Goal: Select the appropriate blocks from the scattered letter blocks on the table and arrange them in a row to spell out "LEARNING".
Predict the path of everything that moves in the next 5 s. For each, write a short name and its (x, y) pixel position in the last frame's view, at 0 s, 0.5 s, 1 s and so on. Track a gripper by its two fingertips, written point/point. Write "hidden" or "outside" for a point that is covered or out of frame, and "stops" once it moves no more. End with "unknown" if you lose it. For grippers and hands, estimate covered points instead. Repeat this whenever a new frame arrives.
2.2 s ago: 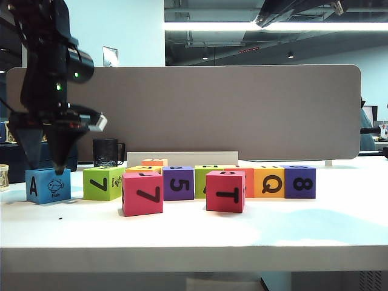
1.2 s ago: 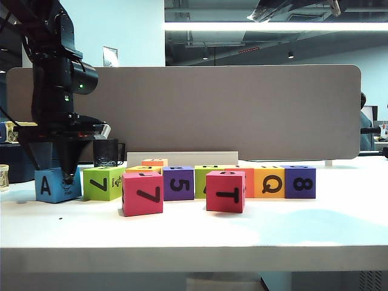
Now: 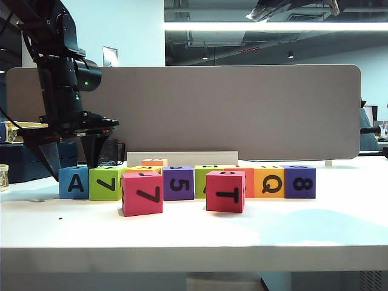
blue block with letter A: (78, 182) (78, 182) (78, 182) (78, 182) (78, 182) (78, 182) (83, 182) (93, 182) (99, 182) stops
green block with number 7: (108, 183) (108, 183) (108, 183) (108, 183) (108, 183) (108, 183) (111, 183) (119, 184) (126, 184) stops
yellow block with number 7: (144, 182) (144, 182) (144, 182) (144, 182) (144, 182) (144, 182) (145, 182) (150, 182) (157, 182) stops
purple block with number 5: (178, 183) (178, 183) (178, 183) (178, 183) (178, 183) (178, 183) (178, 183) (181, 183) (186, 183) stops
robot's left gripper: (60, 180)/(93, 178) (54, 153)/(86, 153) (39, 145)/(65, 148) (22, 148)/(30, 149) (30, 174)/(32, 174) (46, 179)/(46, 179) (66, 186)/(67, 186) (78, 185)/(79, 185) (44, 189)/(45, 189) (76, 159)/(76, 159) (109, 147)/(110, 147)
robot's right gripper: (256, 22)/(256, 22) (256, 23)/(256, 23) (285, 61)/(285, 61) (297, 108)/(297, 108) (341, 130)/(341, 130) (339, 163)/(339, 163) (336, 161)/(336, 161) (336, 161)/(336, 161) (332, 154)/(332, 154) (269, 109)/(269, 109) (223, 102)/(223, 102)

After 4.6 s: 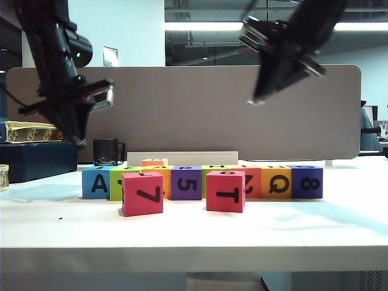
robot's left gripper: (82, 149)/(83, 149) (114, 148)/(114, 148) (123, 172)/(124, 172) (121, 187)/(122, 187) (121, 186)/(122, 186) (122, 186)/(123, 186) (126, 185)/(127, 185) (115, 161)/(115, 161) (74, 156)/(75, 156) (75, 167)/(75, 167) (86, 181)/(87, 181)
robot's right gripper: (254, 106)/(254, 106) (221, 102)/(221, 102) (220, 101)/(220, 101) (221, 101)/(221, 101) (221, 101)/(221, 101) (221, 101)/(221, 101) (221, 101)/(221, 101) (221, 101)/(221, 101) (218, 99)/(218, 99) stops

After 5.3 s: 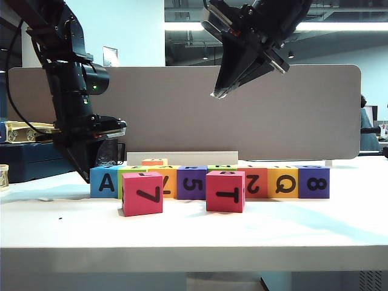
robot's left gripper: (90, 182)/(90, 182) (76, 182)/(77, 182) (101, 128)/(101, 128) (125, 58)/(126, 58) (112, 63)/(113, 63) (121, 60)/(121, 60) (126, 58)/(127, 58) stops
robot's right gripper: (218, 99)/(218, 99) (219, 100)/(219, 100) (241, 66)/(241, 66) (266, 33)/(266, 33) (267, 34)/(267, 34) (267, 34)/(267, 34) (267, 34)/(267, 34) (265, 11)/(265, 11) (358, 4)/(358, 4) outside outside

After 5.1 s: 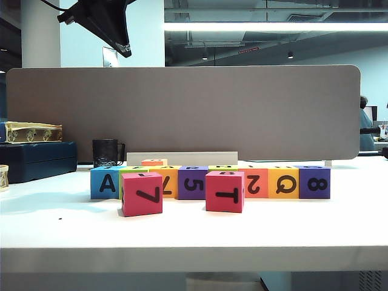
robot's left gripper: (129, 56)/(130, 56) (132, 55)/(132, 55) (132, 55)/(132, 54) (132, 55)/(132, 54) (130, 49)/(131, 49) (108, 7)/(109, 7) (18, 20)/(18, 20) outside outside stops

